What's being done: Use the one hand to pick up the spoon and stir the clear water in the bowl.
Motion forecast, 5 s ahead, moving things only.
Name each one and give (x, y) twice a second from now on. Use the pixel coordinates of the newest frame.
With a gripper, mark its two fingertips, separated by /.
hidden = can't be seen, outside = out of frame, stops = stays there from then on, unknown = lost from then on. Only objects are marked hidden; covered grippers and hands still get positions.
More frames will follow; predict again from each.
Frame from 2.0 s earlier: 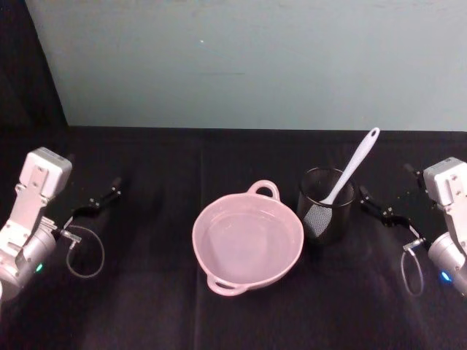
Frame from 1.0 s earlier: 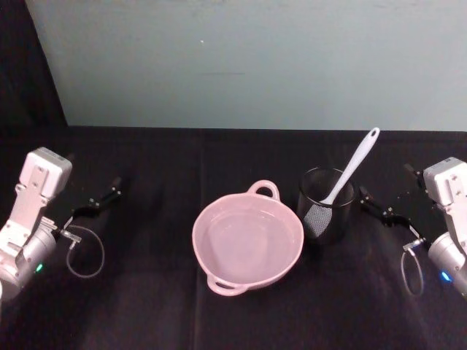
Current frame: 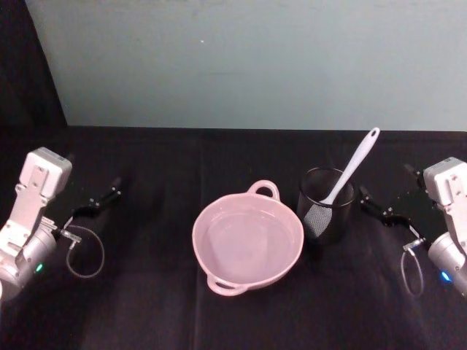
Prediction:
white silicone spatula: (341, 184) (341, 184) (341, 184) (341, 184) (341, 184) (341, 184) (340, 183) (339, 168) (339, 143) (337, 131) (339, 124)
robot's right gripper: (364, 193)/(406, 171) (364, 193)/(406, 171) (364, 193)/(406, 171) (380, 191)/(424, 177) (361, 151)/(387, 157) (353, 136)/(366, 146) (358, 141)/(363, 144) (357, 130)/(361, 130) (341, 87)/(346, 84) (340, 87)/(345, 84) (343, 77)/(348, 74)

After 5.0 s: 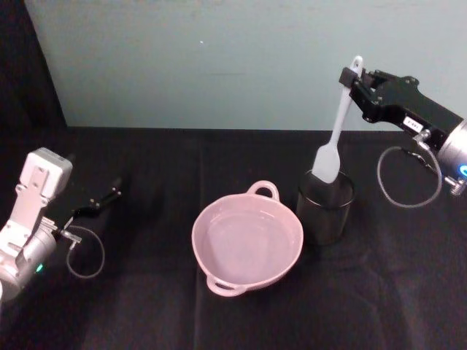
white silicone spatula: (339, 124) (261, 144) (247, 165) (233, 185) (256, 181) (248, 195) (248, 190) (247, 183) (239, 187) (231, 192) (245, 185)
robot's right gripper: (343, 77)/(348, 74) (260, 105)/(264, 102) (234, 151)/(238, 147) (226, 151)/(230, 148) (263, 140)/(268, 137) (248, 159)/(253, 155) (224, 158)/(228, 155) (260, 139)/(265, 136) (266, 149)/(271, 146) (233, 159)/(238, 155) (246, 142)/(251, 140)

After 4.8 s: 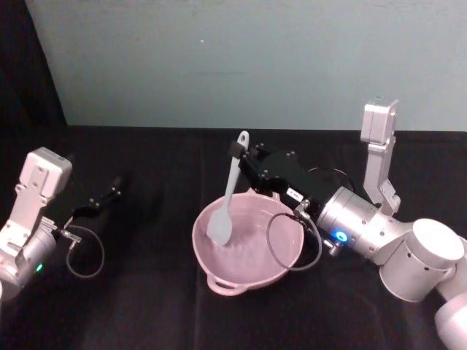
white silicone spatula: (229, 191) (269, 175) (258, 192) (230, 199) (244, 186) (262, 184) (255, 192) (232, 193) (252, 181) (265, 185) (235, 199)
robot's right gripper: (233, 150)/(237, 147) (272, 136)/(277, 133) (260, 155)/(265, 151) (221, 167)/(225, 163) (238, 145)/(243, 142) (276, 137)/(281, 134) (250, 157)/(255, 153) (223, 155)/(228, 151) (251, 140)/(256, 137) (268, 146)/(274, 143) (226, 168)/(231, 164)

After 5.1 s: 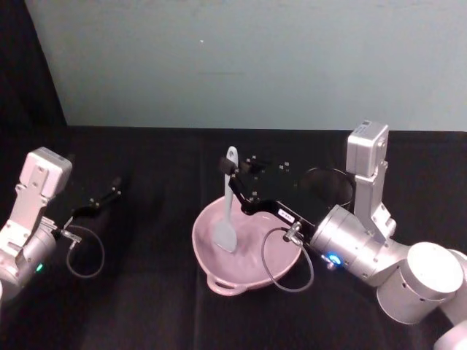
white silicone spatula: (228, 202) (242, 184) (270, 183) (268, 181) (258, 180) (258, 176) (263, 186) (228, 208) (249, 179) (271, 150) (306, 129)
robot's right gripper: (223, 165)/(228, 161) (239, 147)/(245, 143) (276, 140)/(281, 137) (239, 167)/(244, 163) (218, 161)/(223, 157) (259, 137)/(264, 134) (260, 148)/(265, 145) (223, 170)/(228, 165) (228, 152)/(233, 147) (256, 110)/(261, 106) (308, 75)/(313, 71)

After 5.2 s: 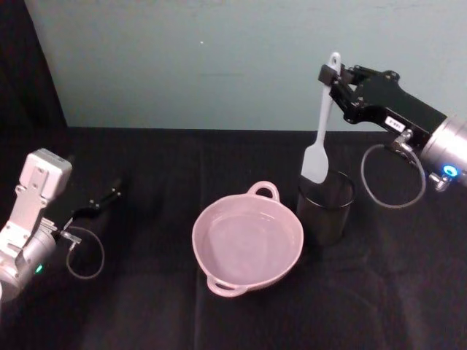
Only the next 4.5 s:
white silicone spatula: (323, 122) (338, 137) (340, 157) (336, 169) (335, 176) stops
robot's right gripper: (323, 75)/(328, 71) (347, 91)/(352, 89) (350, 112)/(354, 111) (348, 124)/(352, 124) (347, 132)/(351, 132) (344, 140)/(357, 140) (342, 148)/(367, 147) (364, 165)/(402, 152) (380, 170)/(422, 154) (375, 184)/(416, 169)

